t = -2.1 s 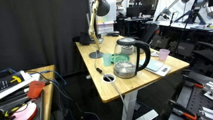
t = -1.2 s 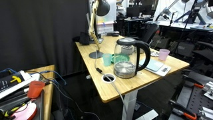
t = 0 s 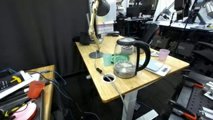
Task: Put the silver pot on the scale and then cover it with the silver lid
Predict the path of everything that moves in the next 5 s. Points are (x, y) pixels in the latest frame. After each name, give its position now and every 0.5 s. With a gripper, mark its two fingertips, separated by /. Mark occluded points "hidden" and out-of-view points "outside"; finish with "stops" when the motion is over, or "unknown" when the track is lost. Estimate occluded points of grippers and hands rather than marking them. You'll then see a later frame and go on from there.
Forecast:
robot gripper: (179, 20)/(186, 17) (173, 20)/(180, 18) (160, 23)/(167, 20) (154, 25)/(162, 23) (153, 26)/(161, 23) (153, 26)/(161, 23) (149, 27)/(157, 24) (144, 29)/(152, 26) (138, 30)/(146, 27) (135, 31)/(143, 28) (131, 36)/(141, 33)

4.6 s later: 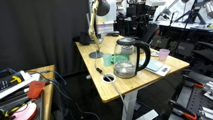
robot gripper: (135, 31)/(143, 29) (130, 37)/(140, 35) (130, 39)/(140, 36) (129, 40)/(139, 37) (131, 44)/(141, 41) (131, 47)/(141, 44) (131, 48)/(141, 45) (131, 48)/(141, 45) (134, 52)/(144, 49) (133, 53)/(142, 50) (132, 54)/(141, 51)

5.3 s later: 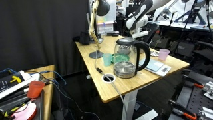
silver pot: (140, 49) (140, 50) (141, 50) (142, 49) (144, 47) (146, 44) (148, 47) (149, 49) (151, 52) (153, 57) (154, 59)
robot gripper: (132, 55)/(141, 52) (133, 54)/(139, 52) (134, 54)/(137, 53) (136, 52)/(138, 51) (137, 50)/(139, 49) (139, 47)/(141, 46) (140, 50)/(142, 49) (141, 52)/(143, 52) (143, 56)/(145, 55) (144, 60)/(146, 60) (144, 63)/(147, 61)

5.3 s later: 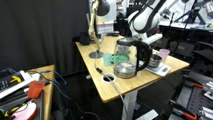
robot gripper: (144, 64)/(147, 63) (140, 58)/(148, 56) (138, 54)/(148, 51) (138, 50)/(148, 47) (139, 46)/(150, 44) (141, 42)/(151, 40) (142, 41)/(152, 39) (142, 41)/(152, 39) (144, 41)/(154, 40) (146, 43)/(156, 42) (148, 46)/(159, 45)

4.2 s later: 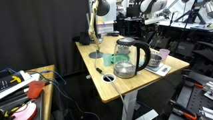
silver lid: (154, 54) (154, 54) (154, 54) (154, 54) (154, 54) (154, 54) (154, 54) (154, 54) (154, 54) (154, 54) (154, 49)
robot gripper: (144, 42)/(155, 40) (147, 44)/(157, 43) (149, 47)/(160, 46) (150, 49)/(161, 48) (152, 51)/(162, 50) (152, 52)/(162, 51) (151, 52)/(162, 52) (150, 53)/(161, 52) (152, 53)/(159, 53) (154, 54)/(157, 53) (155, 49)/(156, 48)

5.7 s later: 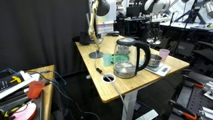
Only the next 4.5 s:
silver lid: (153, 41) (159, 39) (160, 40) (160, 42) (159, 44) (159, 47) (159, 49) (158, 51) (158, 53) (156, 55)
robot gripper: (154, 41)/(156, 40) (160, 39)/(162, 39) (162, 40)/(163, 39) (162, 42)/(163, 41) (161, 44)/(163, 43) (161, 46)/(163, 45) (161, 48)/(163, 48) (161, 50)/(163, 50) (161, 52)/(162, 51) (159, 54)/(161, 54)

